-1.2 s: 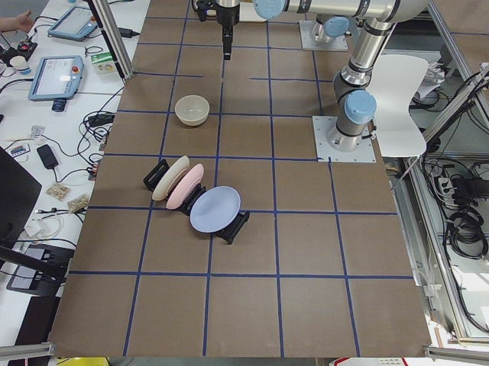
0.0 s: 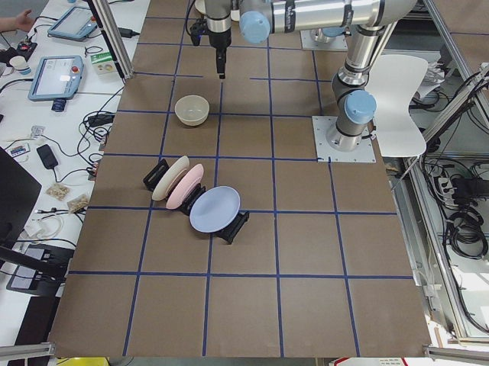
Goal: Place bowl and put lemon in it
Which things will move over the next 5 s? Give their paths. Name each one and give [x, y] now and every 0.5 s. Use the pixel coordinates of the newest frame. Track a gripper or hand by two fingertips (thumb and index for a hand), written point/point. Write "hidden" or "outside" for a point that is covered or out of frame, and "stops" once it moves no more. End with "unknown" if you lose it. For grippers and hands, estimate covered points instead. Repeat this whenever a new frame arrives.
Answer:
cream bowl: [192, 110] [192, 110] [192, 110] [193, 104] [194, 92] [205, 77] [215, 68] [216, 69] stops
yellow lemon: hidden hidden [215, 4] [215, 4] [215, 4] hidden hidden hidden hidden [217, 59] [217, 65]
left gripper: [222, 79]/[222, 74] [208, 101]/[208, 95] [194, 123]/[195, 117] [188, 126]/[190, 120] [190, 111]/[191, 107] [202, 92]/[203, 88] [211, 79]/[212, 76] [209, 78]/[210, 74] [207, 76]/[208, 72] [215, 71]/[215, 66] [220, 69]/[220, 64]
right gripper: outside outside outside outside [217, 8]/[217, 2] outside outside outside outside [218, 63]/[218, 57] [218, 68]/[218, 62]
human hand: [31, 10]/[34, 23] [27, 22]/[31, 29] [23, 33]/[28, 35] [21, 39]/[27, 37] stops

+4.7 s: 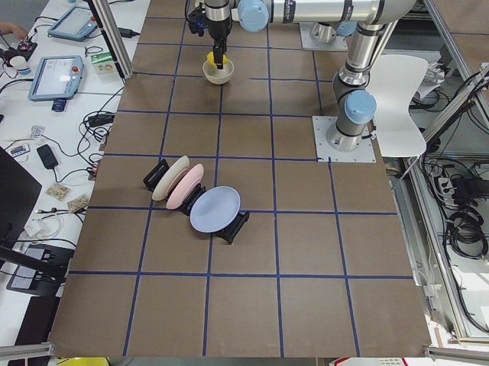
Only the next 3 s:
yellow lemon: [217, 59] [218, 68] stops
right gripper: [218, 63]/[218, 57] [219, 72]/[219, 65] [220, 63]/[220, 57] [222, 44]/[222, 39] stops
human hand: [21, 39]/[28, 37] [21, 39]/[28, 37] [21, 39]/[28, 37] [21, 39]/[28, 37] [31, 17]/[32, 25] stops

